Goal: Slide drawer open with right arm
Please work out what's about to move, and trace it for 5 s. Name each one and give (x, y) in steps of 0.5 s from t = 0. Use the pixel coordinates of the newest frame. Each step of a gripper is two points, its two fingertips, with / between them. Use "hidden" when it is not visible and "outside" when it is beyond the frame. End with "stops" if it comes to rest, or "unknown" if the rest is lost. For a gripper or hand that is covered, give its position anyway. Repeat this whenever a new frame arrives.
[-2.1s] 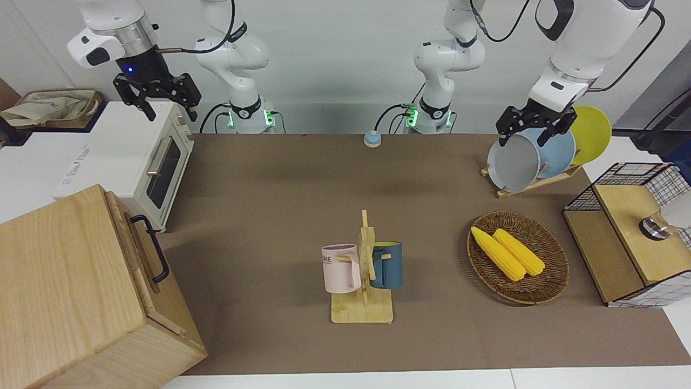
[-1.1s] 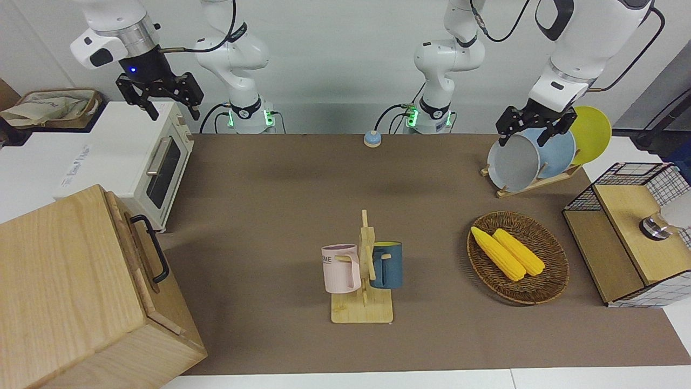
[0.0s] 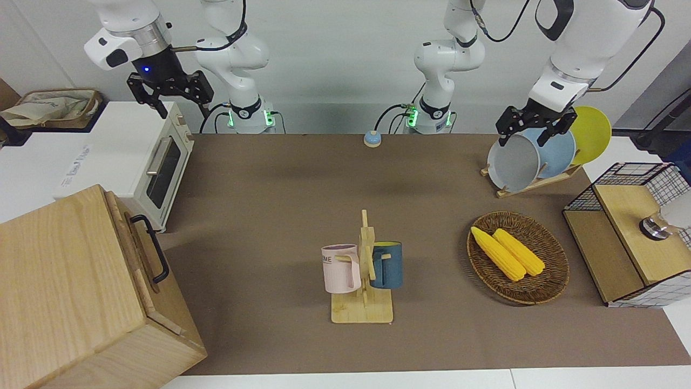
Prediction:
left gripper: (164, 118)/(207, 118) (163, 115)/(209, 121) (167, 124)/(210, 135) (170, 134)/(211, 150) (202, 158)/(229, 176) (202, 181)/(223, 198) (188, 206)/(208, 222) (174, 227)/(194, 241) (153, 239)/(173, 254) (142, 242)/(164, 258) (138, 247)/(153, 258)

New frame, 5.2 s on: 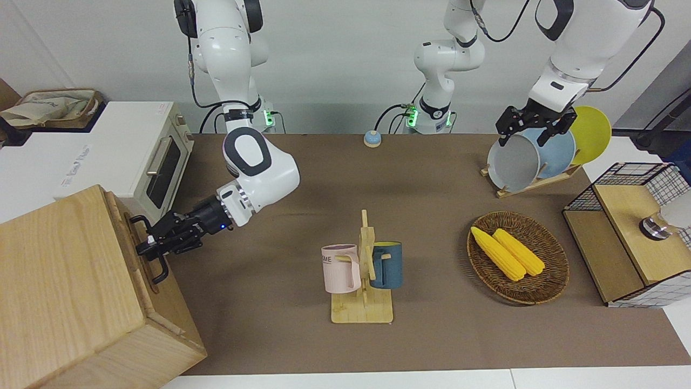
wooden drawer with black handle: (90, 291) (90, 291) (90, 291) (91, 290) (106, 283) (140, 266) (167, 253) (191, 241) (195, 237) stops
small green packet: hidden hidden hidden hidden hidden (168, 237) (196, 224) (222, 212) (228, 208) stops
left gripper: (137, 250)/(148, 258) (141, 251)/(152, 259) (146, 252)/(157, 259) (149, 251)/(157, 257) (165, 243)/(173, 249) (202, 225)/(208, 232) (230, 213)/(237, 219) (256, 201)/(263, 208) (265, 198)/(272, 210) (270, 193)/(277, 213) (286, 179)/(303, 198)

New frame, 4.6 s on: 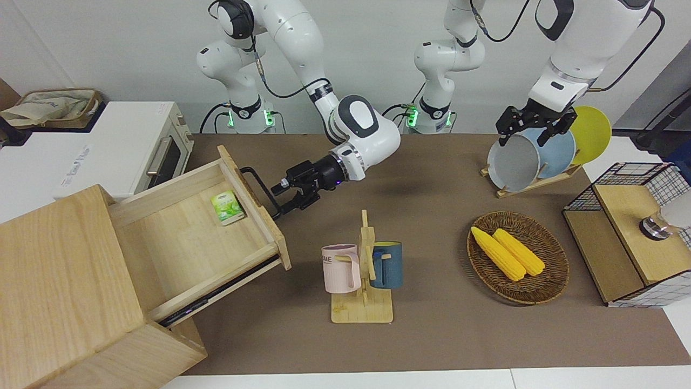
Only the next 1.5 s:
left gripper: (271, 191)/(278, 213) (290, 176)/(310, 195) (259, 151)/(294, 163) (235, 134)/(281, 142)

